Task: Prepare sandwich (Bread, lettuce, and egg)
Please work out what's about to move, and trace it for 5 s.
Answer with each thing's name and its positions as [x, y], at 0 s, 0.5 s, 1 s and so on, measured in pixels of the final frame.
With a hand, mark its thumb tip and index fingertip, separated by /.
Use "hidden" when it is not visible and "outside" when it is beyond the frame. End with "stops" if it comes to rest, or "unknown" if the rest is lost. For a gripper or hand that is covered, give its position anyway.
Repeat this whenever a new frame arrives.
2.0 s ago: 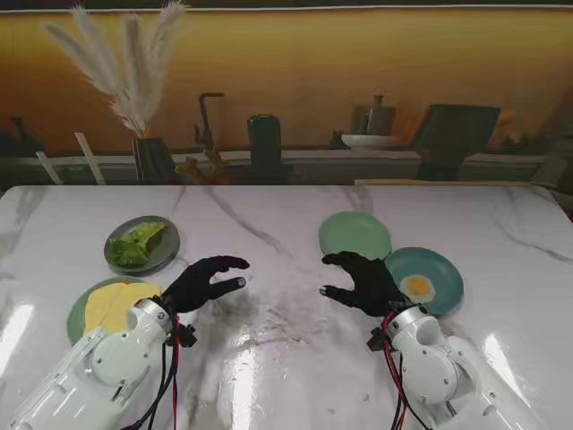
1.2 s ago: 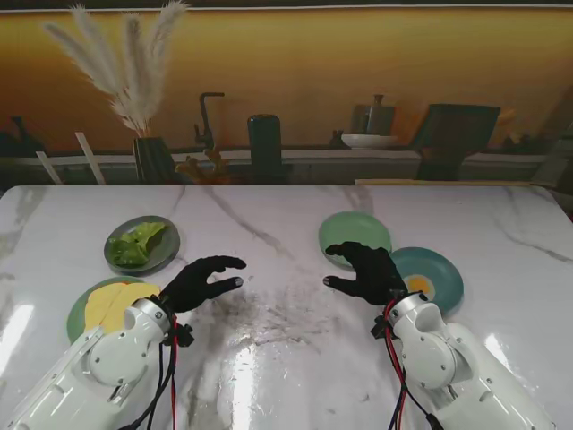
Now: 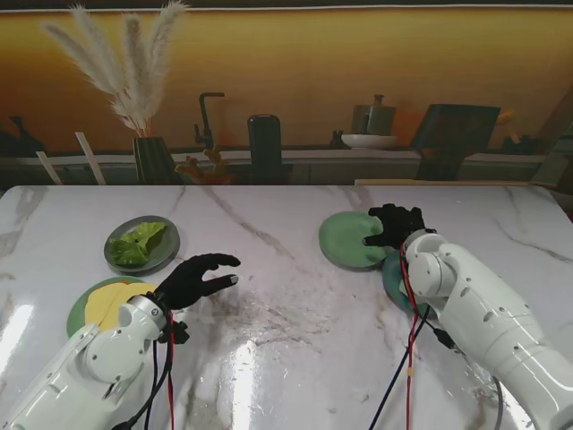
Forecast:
light green plate: [355, 239] [355, 239] [354, 239] [349, 240] [335, 247] [315, 261] [298, 274] [285, 283] stops
left robot hand: [236, 279]/[239, 263] [236, 279]/[239, 263] [236, 278]/[238, 262] [235, 277]/[237, 261] [234, 276]/[236, 260] [232, 276]/[234, 259] [230, 275]/[231, 258] [227, 272]/[228, 255] [227, 272]/[229, 255] [227, 274]/[228, 254] [224, 276]/[225, 254]
right robot hand: [364, 241]/[369, 212] [363, 240]/[371, 212] [358, 243]/[368, 217] [352, 246]/[362, 221] [340, 252]/[348, 227] [320, 262]/[327, 236] [300, 273]/[307, 245] [286, 279]/[289, 252] [282, 278]/[283, 246] [301, 267]/[306, 230] [322, 287]/[328, 248]

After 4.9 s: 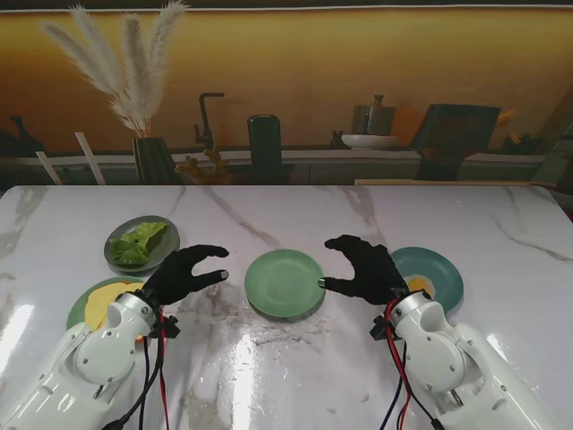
bread slice: [131, 311] [131, 311] [131, 311] [131, 311] [131, 311] [128, 311] [126, 311] [125, 310] [120, 306] [107, 296] [116, 276]
left robot hand: [227, 274]/[227, 254] [213, 287]/[214, 257] [170, 313]/[177, 271] [149, 340]/[164, 290] [146, 356]/[163, 308] [142, 351]/[161, 311] [139, 344]/[160, 310] [140, 338]/[158, 310] [135, 322]/[152, 306] [127, 301]/[140, 288] [131, 271]/[143, 261]
right robot hand: [320, 282]/[326, 244] [331, 307]/[337, 269] [333, 310]/[338, 271] [330, 314]/[335, 277] [329, 316]/[333, 279] [328, 317]/[331, 281] [328, 318]/[332, 283] [329, 318]/[333, 283] [329, 317]/[332, 284] [329, 316]/[331, 283] [327, 312]/[331, 280]

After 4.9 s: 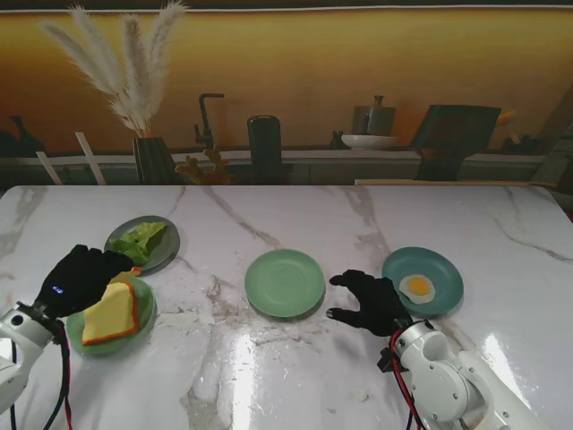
bread slice: [102, 277] [171, 272] [224, 271] [257, 271] [271, 274] [278, 278] [280, 281] stops
left robot hand: [121, 273]/[133, 263] [171, 261]/[185, 251] [217, 256]/[227, 243] [248, 254]/[256, 241] [263, 256]/[271, 243] [271, 260]/[279, 247] [279, 262]/[287, 246] [284, 264]/[288, 238] [269, 270]/[274, 237] [221, 273]/[227, 235] [169, 261]/[163, 226]
right robot hand: [327, 313]/[330, 281] [329, 307]/[333, 275] [326, 306]/[329, 273] stops

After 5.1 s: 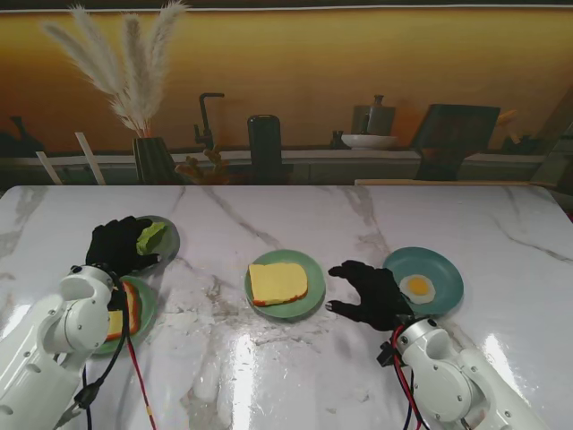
lettuce leaf: [135, 244] [135, 244] [135, 244] [136, 240] [132, 235] [126, 228] [131, 233] [136, 236] [138, 231] [151, 223] [196, 233]
left robot hand: [159, 258]/[151, 223] [146, 257]/[133, 224] [147, 257]/[128, 226] [148, 258]/[131, 228] [144, 255]/[130, 228] [135, 251]/[128, 228] [139, 251]/[130, 229] [135, 245]/[130, 227] [131, 238]/[129, 221] [138, 230]/[142, 216] [177, 239]/[187, 225]

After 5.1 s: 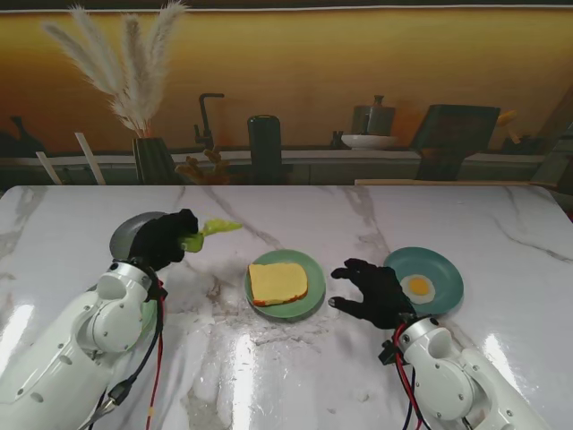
lettuce leaf: [204, 235] [251, 262] [268, 270] [270, 277] [276, 280] stops
left robot hand: [184, 241]/[195, 227] [226, 264]/[244, 251] [246, 268]/[264, 254] [251, 270]/[270, 256] [257, 270]/[277, 255] [256, 273]/[277, 260] [251, 285]/[276, 262] [254, 291]/[273, 263] [255, 293]/[267, 262] [254, 294]/[262, 263] [251, 294]/[259, 264]
right robot hand: [329, 302]/[332, 274] [335, 297]/[337, 270] [338, 296]/[340, 268] [340, 296]/[342, 267] [341, 296]/[344, 267] [341, 296]/[345, 267] [341, 296]/[344, 268] [340, 297]/[343, 268] stops

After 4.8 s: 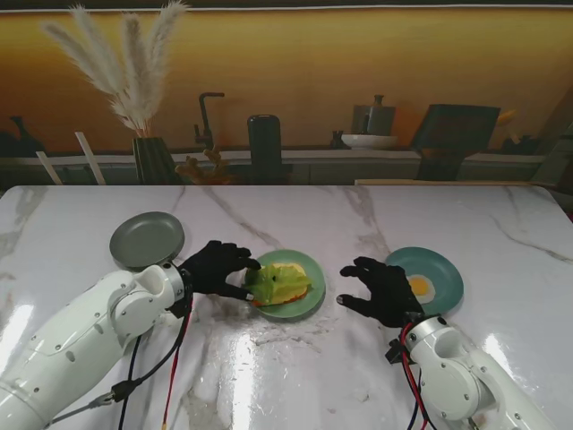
teal plate: [423, 280] [423, 280] [423, 280] [423, 280] [423, 280] [423, 280] [424, 279] [427, 277] [430, 276] [438, 276] [445, 272]
fried egg: [417, 288] [417, 288] [417, 288] [417, 288] [417, 288] [417, 288] [418, 288] [419, 285] [421, 285] [424, 287] [429, 286]
left robot hand: [252, 297]/[260, 266] [251, 290]/[258, 259] [248, 281]/[252, 251] [222, 290]/[221, 260] [206, 312]/[208, 278] [210, 335]/[216, 296] [218, 340]/[225, 299] [220, 338]/[227, 298] stops
right robot hand: [338, 299]/[340, 271] [338, 299]/[339, 271] [338, 299]/[339, 270] [361, 294]/[364, 260] [389, 296]/[391, 262] [405, 300]/[408, 266] [406, 306]/[410, 271] [406, 304]/[411, 270] [407, 301]/[414, 272] [411, 300]/[416, 277] [416, 297]/[418, 279]

